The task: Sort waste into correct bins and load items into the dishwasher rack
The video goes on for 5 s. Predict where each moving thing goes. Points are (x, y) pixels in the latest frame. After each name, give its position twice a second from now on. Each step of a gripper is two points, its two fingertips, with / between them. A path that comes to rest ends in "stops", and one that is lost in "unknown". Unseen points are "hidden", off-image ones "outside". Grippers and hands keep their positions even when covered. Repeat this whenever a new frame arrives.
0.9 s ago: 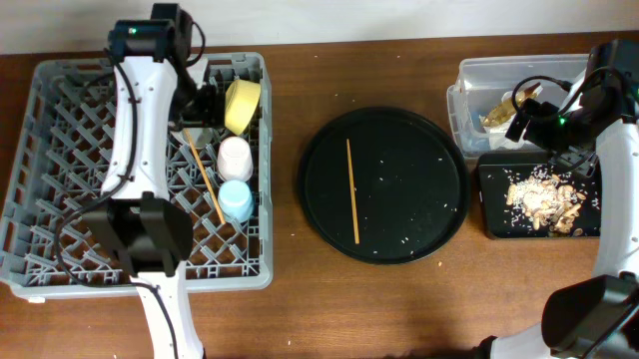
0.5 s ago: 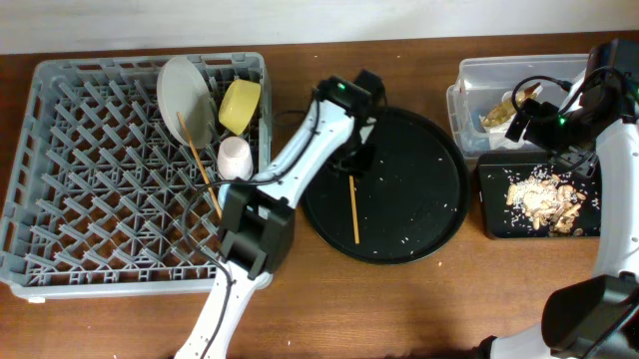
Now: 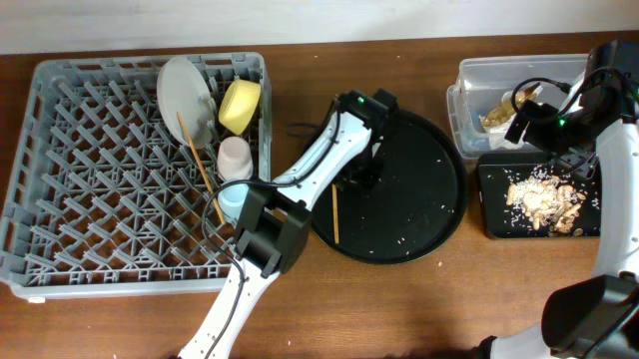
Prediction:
wooden chopstick: (334, 190) (336, 192) (291, 201) (241, 210) (209, 216) stops
robot's left gripper: (351, 189)/(371, 195) (338, 170)/(339, 170) (215, 120)/(215, 120) (169, 167)/(200, 165) (159, 118)/(216, 114) (159, 118)/(216, 113) (159, 118)/(216, 114) (148, 143)/(206, 142) (142, 235)/(196, 227) stops
robot's right gripper: (508, 136)/(556, 161) (508, 136)/(556, 162) (508, 136)/(556, 161) (508, 136)/(556, 161) (514, 137)/(564, 161) (508, 147)/(576, 150) (438, 222)/(488, 213) stops

